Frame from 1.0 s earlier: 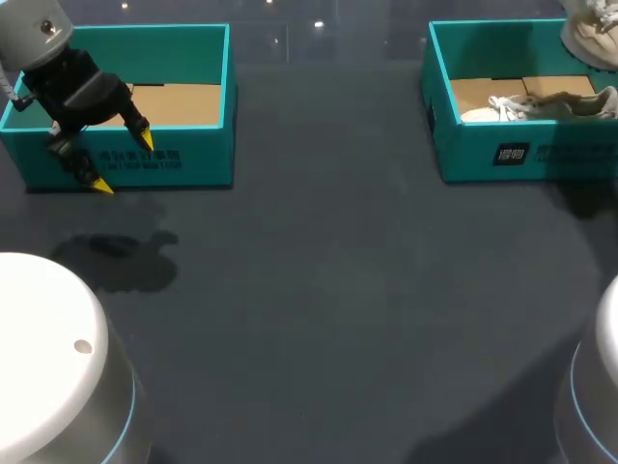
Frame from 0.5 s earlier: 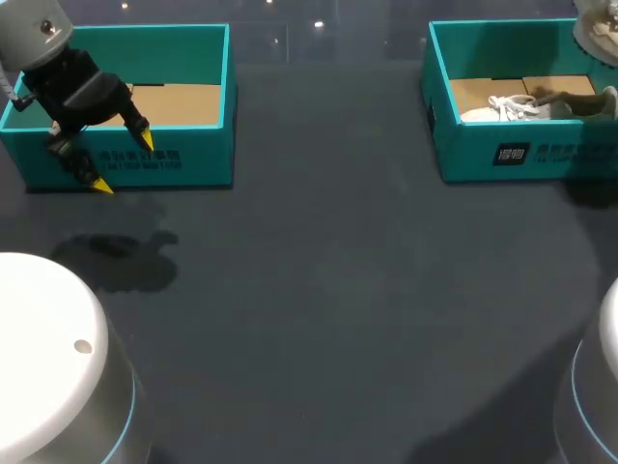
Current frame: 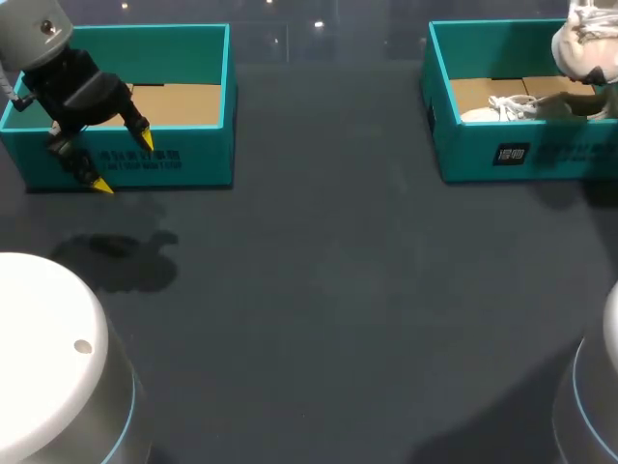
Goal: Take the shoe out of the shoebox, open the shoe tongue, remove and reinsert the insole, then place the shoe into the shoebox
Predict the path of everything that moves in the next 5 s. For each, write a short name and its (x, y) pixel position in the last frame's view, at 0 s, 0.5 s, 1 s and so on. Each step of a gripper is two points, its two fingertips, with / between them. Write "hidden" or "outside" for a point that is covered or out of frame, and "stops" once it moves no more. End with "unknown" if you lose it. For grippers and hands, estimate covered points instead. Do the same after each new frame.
beige sneaker: (595, 34) (563, 12) (543, 6) (548, 9) (545, 14) (541, 25) (536, 38) (530, 44) (523, 51) (523, 59) (522, 67)
robot's right gripper: outside outside outside outside outside outside (615, 24)/outside (609, 38)/outside (596, 46)/(605, 44) (593, 58)/(602, 57) (591, 66)/(599, 65)

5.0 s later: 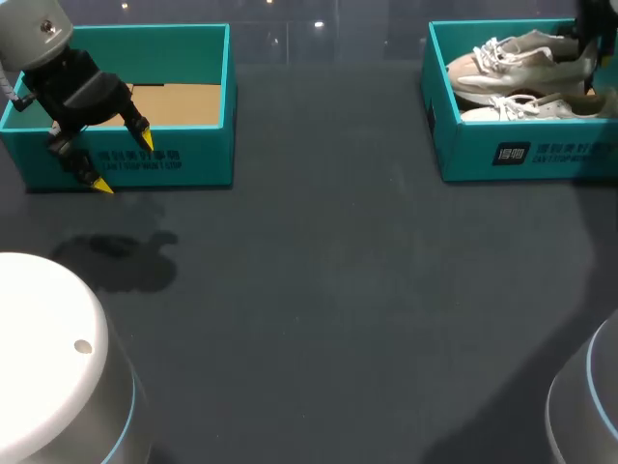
robot's left gripper: (145, 153)/(111, 191) (145, 153)/(111, 191) (145, 153)/(111, 191) (145, 153)/(111, 191) (145, 153)/(111, 191) (145, 153)/(111, 191) (145, 153)/(111, 191) (145, 153)/(111, 191) (145, 153)/(111, 191) (115, 110)/(96, 151) (88, 93)/(95, 129)
robot's right gripper: (591, 66)/(599, 65) (592, 73)/(600, 72) (591, 76)/(599, 75) (585, 83)/(593, 82) (582, 86)/(590, 85) (576, 82)/(588, 80) (570, 75)/(590, 71) (559, 66)/(602, 58) (555, 40)/(600, 32) (550, 34)/(599, 26) (546, 40)/(596, 33)

